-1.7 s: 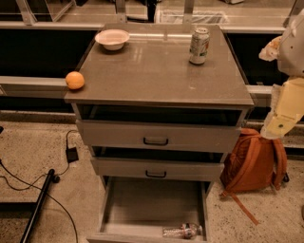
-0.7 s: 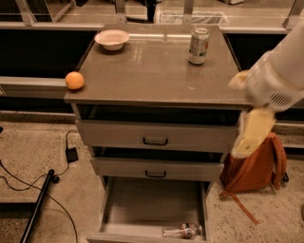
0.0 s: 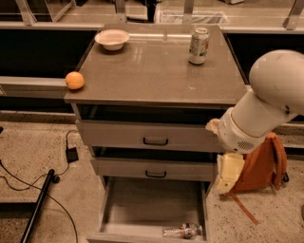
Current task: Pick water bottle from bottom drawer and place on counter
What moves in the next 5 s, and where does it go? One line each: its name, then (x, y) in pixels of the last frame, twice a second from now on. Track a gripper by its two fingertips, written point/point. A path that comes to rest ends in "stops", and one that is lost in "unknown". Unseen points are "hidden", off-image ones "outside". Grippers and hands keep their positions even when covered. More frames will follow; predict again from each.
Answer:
robot gripper: (207, 127)/(219, 192) (191, 157)/(207, 218) (188, 171)/(205, 228) (190, 178)/(208, 231) (193, 185)/(211, 233) (190, 189)/(205, 235) (188, 192)/(197, 229) (187, 199)/(195, 231) (186, 205)/(193, 234) (184, 211)/(190, 236) (182, 218)/(186, 235)

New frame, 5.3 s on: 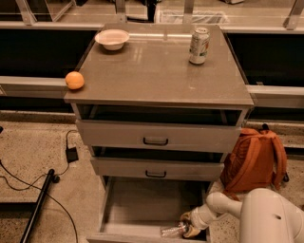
clear plastic water bottle: (179, 229) (177, 227) (177, 218) (189, 212) (208, 202) (225, 171) (236, 155) (234, 144) (231, 116) (223, 95) (204, 87)
robot gripper: (181, 218)/(185, 235) (180, 217)/(184, 232) (180, 208)/(185, 224) (195, 201)/(201, 220) (216, 190)/(222, 212) (234, 161)/(236, 183) (246, 147)/(246, 167) (243, 134)/(244, 156) (241, 104)/(243, 127) (234, 82)/(236, 106) (215, 76)/(216, 97)

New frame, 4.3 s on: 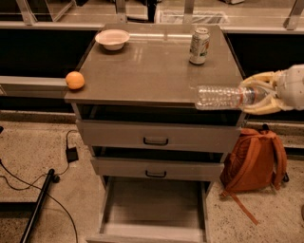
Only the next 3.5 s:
clear plastic water bottle: (229, 97) (211, 90) (192, 82) (177, 77) (172, 75) (172, 76) (171, 78) (171, 80)
robot gripper: (240, 84)/(242, 109) (221, 78)/(222, 100) (203, 71)/(203, 91) (188, 66)/(187, 85) (184, 66)/(181, 84) (183, 66)/(180, 85) (183, 65)/(179, 88) (183, 63)/(179, 92)

